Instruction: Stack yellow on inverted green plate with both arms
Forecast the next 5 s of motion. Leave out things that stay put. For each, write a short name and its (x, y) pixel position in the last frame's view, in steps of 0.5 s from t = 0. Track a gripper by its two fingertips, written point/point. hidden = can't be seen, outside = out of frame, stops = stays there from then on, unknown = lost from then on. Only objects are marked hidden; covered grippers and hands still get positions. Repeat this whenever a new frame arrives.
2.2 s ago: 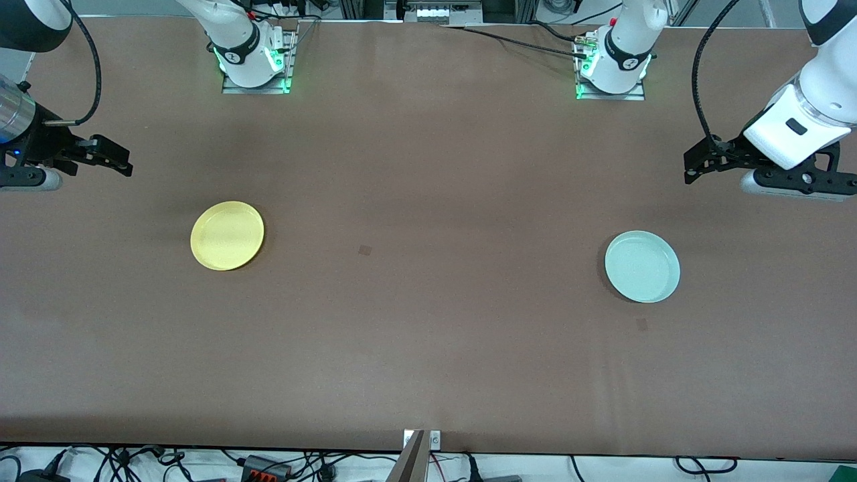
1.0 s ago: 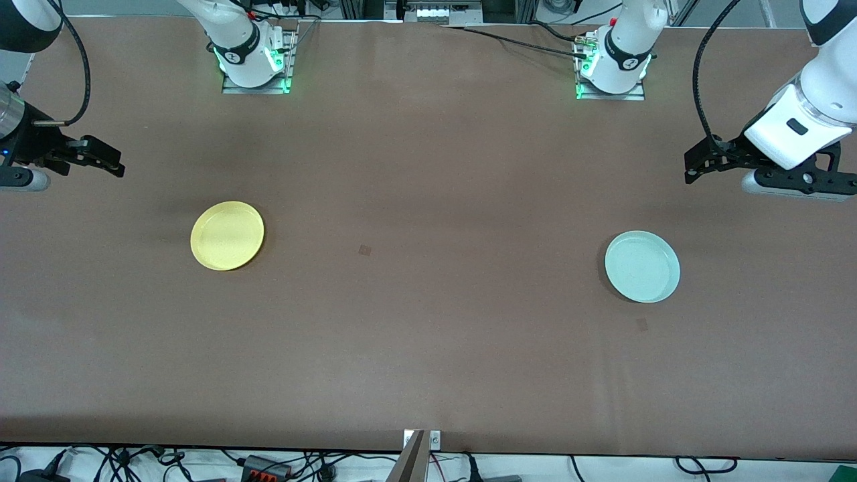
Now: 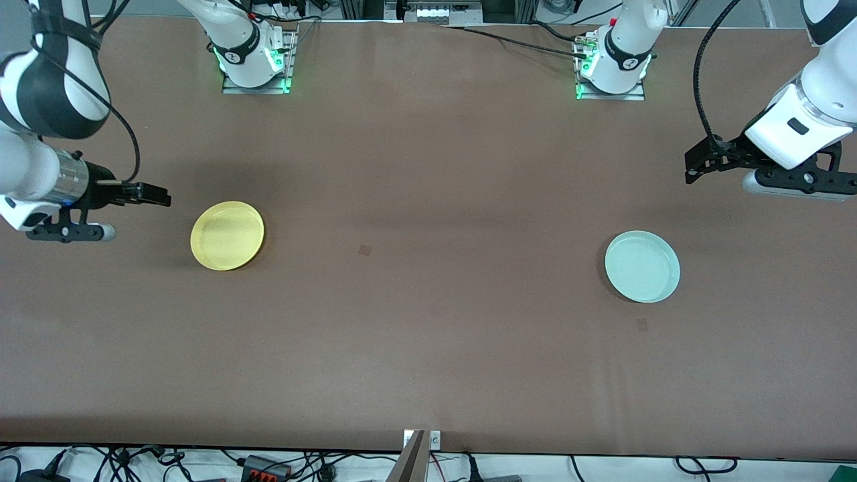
pale green plate: (641, 266) (641, 266) (641, 266) (641, 266) (641, 266) (641, 273) (640, 283) (638, 293) (615, 293) (582, 285) (541, 267)
robot's left gripper: (688, 180)/(743, 185) (678, 200)/(729, 205) (682, 260)/(724, 259) (688, 272)/(722, 277) (673, 272)/(697, 280) (668, 275)/(676, 278) (673, 291)/(674, 292) (677, 306)/(678, 306) (660, 308)/(662, 308) (617, 288)/(619, 288) (563, 259)/(564, 259)
robot's right gripper: (125, 202)/(167, 202) (141, 213)/(180, 214) (159, 222)/(194, 226) (163, 224)/(195, 229) (174, 226)/(200, 230) (187, 227)/(200, 229) (194, 228)/(195, 228) (187, 234)/(188, 234) stops

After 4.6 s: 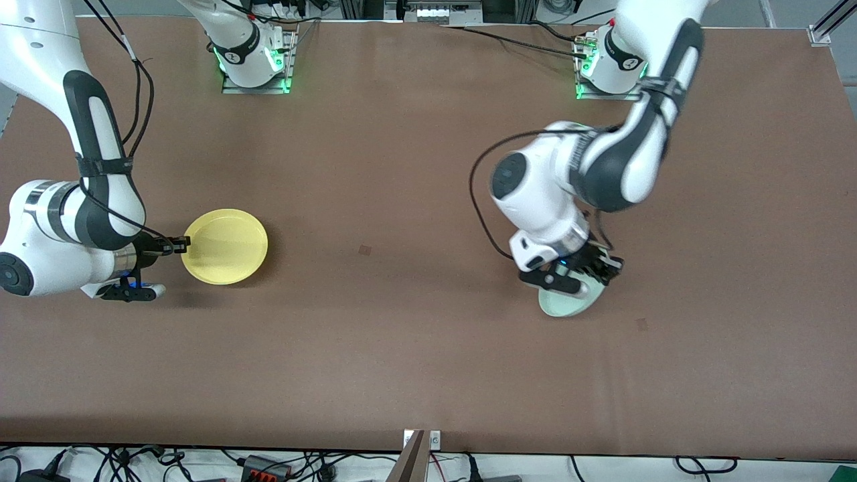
yellow plate: (224, 246) (224, 246) (232, 249) (244, 250) (256, 252) (299, 243) (349, 234) (432, 241) (473, 249) (482, 254) (481, 256)
pale green plate: (572, 281) (532, 262) (514, 258) (498, 262) (481, 266) stops
robot's left gripper: (605, 280)/(607, 281) (553, 255)/(554, 255) (528, 243)/(531, 242) (492, 243)/(515, 235) (447, 263)/(483, 257) (438, 275)/(475, 266) (519, 272)/(561, 269) (580, 225)/(629, 231) (661, 187)/(715, 195) (694, 178)/(748, 185) (694, 180)/(749, 188)
robot's right gripper: (185, 240)/(186, 240) (185, 240)/(186, 240) (192, 243)/(193, 243) (213, 246)/(214, 246) (217, 249)/(218, 248) (237, 253)/(238, 253) (308, 238)/(309, 237) (393, 235)/(394, 235) (438, 237)/(439, 237) (447, 239)/(448, 239) (441, 237)/(456, 241)

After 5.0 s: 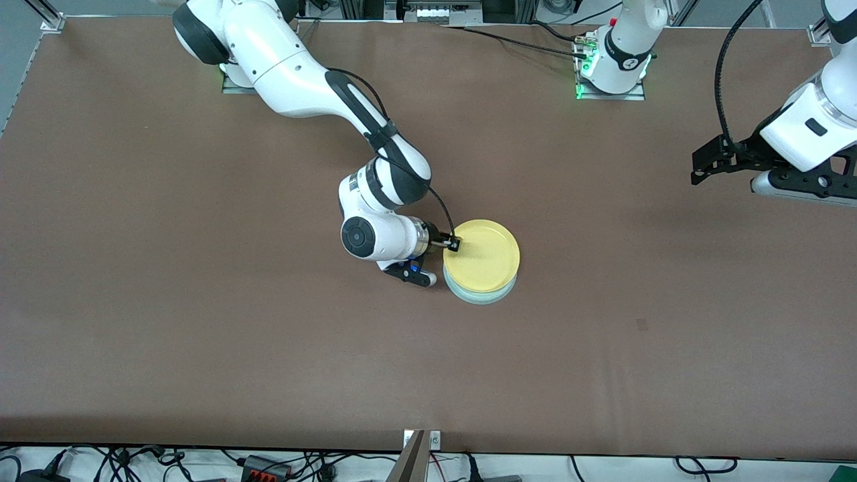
robot's right gripper: (442, 237)/(456, 241) (394, 243)/(428, 254) (309, 257)/(345, 269) (209, 278)/(249, 290) (86, 259)/(131, 269) (23, 222)/(76, 228) (41, 201)/(93, 206) (53, 174)/(105, 179) (54, 179)/(106, 181) (55, 169)/(108, 171) (52, 168)/(105, 171)

